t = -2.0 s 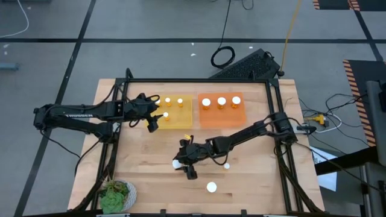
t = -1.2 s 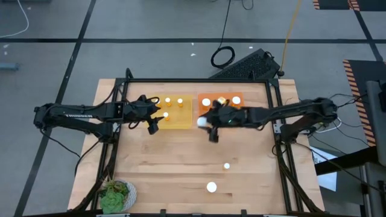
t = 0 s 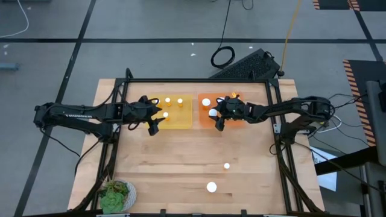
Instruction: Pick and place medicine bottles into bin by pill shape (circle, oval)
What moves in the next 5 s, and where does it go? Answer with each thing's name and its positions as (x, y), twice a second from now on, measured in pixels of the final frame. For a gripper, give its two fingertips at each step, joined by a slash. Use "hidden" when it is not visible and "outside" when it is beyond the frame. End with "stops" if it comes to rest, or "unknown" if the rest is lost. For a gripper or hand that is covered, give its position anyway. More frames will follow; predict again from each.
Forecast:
robot's right gripper: (209, 115)/(211, 109) (208, 116)/(211, 109) (209, 116)/(213, 108) (218, 127)/(220, 118) (231, 156)/(229, 146) (239, 168)/(235, 158) (237, 166)/(234, 156) (230, 172)/(226, 162) (229, 172)/(226, 164) stops

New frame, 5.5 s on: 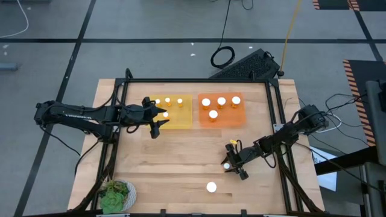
small amber pill bottle with white cap: (227, 166) (227, 165) (224, 159) (216, 145) (214, 140) (214, 140) (214, 140) (214, 140) (214, 140) (214, 140) (208, 135)
robot's left gripper: (167, 111)/(170, 120) (167, 111)/(170, 120) (169, 112)/(172, 121) (187, 121)/(188, 131) (205, 127)/(206, 142) (213, 130)/(213, 144) (214, 132)/(215, 142) (215, 136)/(215, 142) (215, 137)/(215, 143) (215, 137)/(215, 143) (212, 133)/(212, 139)
robot's right gripper: (224, 172)/(221, 164) (224, 170)/(222, 166) (221, 165)/(220, 161) (211, 147)/(212, 143) (210, 144)/(211, 140) (210, 144)/(210, 140) (209, 144)/(209, 140) (209, 144)/(209, 140) (209, 144)/(209, 140) (208, 142)/(210, 135) (209, 143)/(212, 131)

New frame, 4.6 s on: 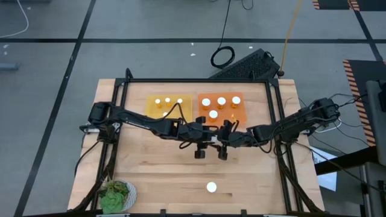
small amber pill bottle with white cap: (214, 140) (206, 133) (195, 125) (186, 116) (181, 112) (178, 112) stops
robot's left gripper: (215, 136)/(215, 142) (208, 131)/(209, 137) (196, 121)/(197, 126) (187, 109)/(189, 114) (182, 107)/(184, 111) (178, 108)/(181, 112) stops

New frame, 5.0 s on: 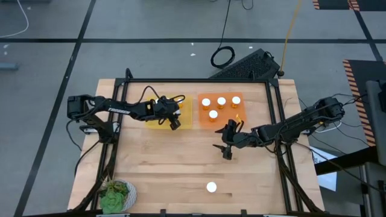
robot's left gripper: (178, 110)/(180, 114) (177, 108)/(181, 114) (180, 107)/(184, 113) (179, 105)/(182, 112) (178, 106)/(181, 113) (178, 106)/(181, 113) (178, 105)/(182, 113) (186, 116)/(188, 124) (190, 139)/(189, 148) (189, 150)/(188, 159) (187, 156)/(185, 165)
robot's right gripper: (212, 144)/(215, 132) (212, 144)/(215, 132) (212, 157)/(212, 144) (218, 175)/(216, 161) (214, 191)/(209, 178) (212, 193)/(207, 178) (212, 192)/(206, 178) (210, 189)/(207, 175) (209, 190)/(210, 174) (205, 194)/(209, 179) (204, 190)/(210, 178)

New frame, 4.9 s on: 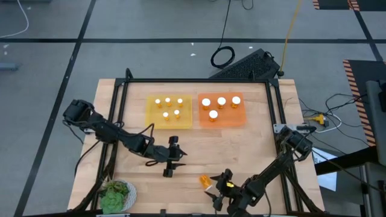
large amber pill bottle with white cap: (206, 182) (208, 179) (208, 178) (207, 177) (203, 176) (199, 174) (198, 173) (198, 173) (197, 174) (197, 179) (198, 181)
robot's left gripper: (187, 155)/(186, 164) (187, 156)/(185, 165) (187, 156)/(185, 165) (188, 163)/(186, 173) (193, 164)/(191, 178) (196, 166)/(194, 180) (195, 169)/(194, 177) (195, 169)/(194, 177) (195, 171)/(194, 179) (196, 176)/(194, 184) (196, 178)/(194, 186)
robot's right gripper: (205, 192)/(210, 179) (206, 186)/(211, 175) (208, 182)/(212, 175) (208, 183)/(210, 175) (205, 180)/(207, 171) (199, 178)/(201, 169) (198, 177)/(200, 168) (198, 178)/(200, 166) (203, 185)/(203, 173) (203, 186)/(203, 170) (201, 188)/(201, 178)

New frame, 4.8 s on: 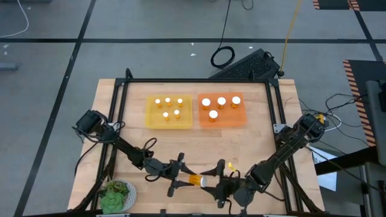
large amber pill bottle with white cap: (198, 180) (197, 182) (202, 171) (218, 127) (223, 118) (228, 110) (228, 112) stops
robot's left gripper: (196, 177)/(194, 186) (196, 177)/(193, 188) (195, 171)/(192, 187) (194, 170)/(192, 184) (192, 162)/(191, 173) (185, 154)/(184, 161) (185, 152)/(185, 160) (186, 150)/(186, 157) (185, 147)/(185, 155) (175, 127)/(176, 134) (168, 124)/(168, 126)
robot's right gripper: (201, 186)/(201, 173) (201, 189)/(201, 177) (205, 178)/(205, 168) (216, 132)/(219, 123) (221, 116)/(225, 108) (225, 111)/(229, 104) (225, 113)/(229, 107) (225, 116)/(228, 110) (222, 115)/(227, 107) (224, 112)/(227, 104) (232, 107)/(233, 104)

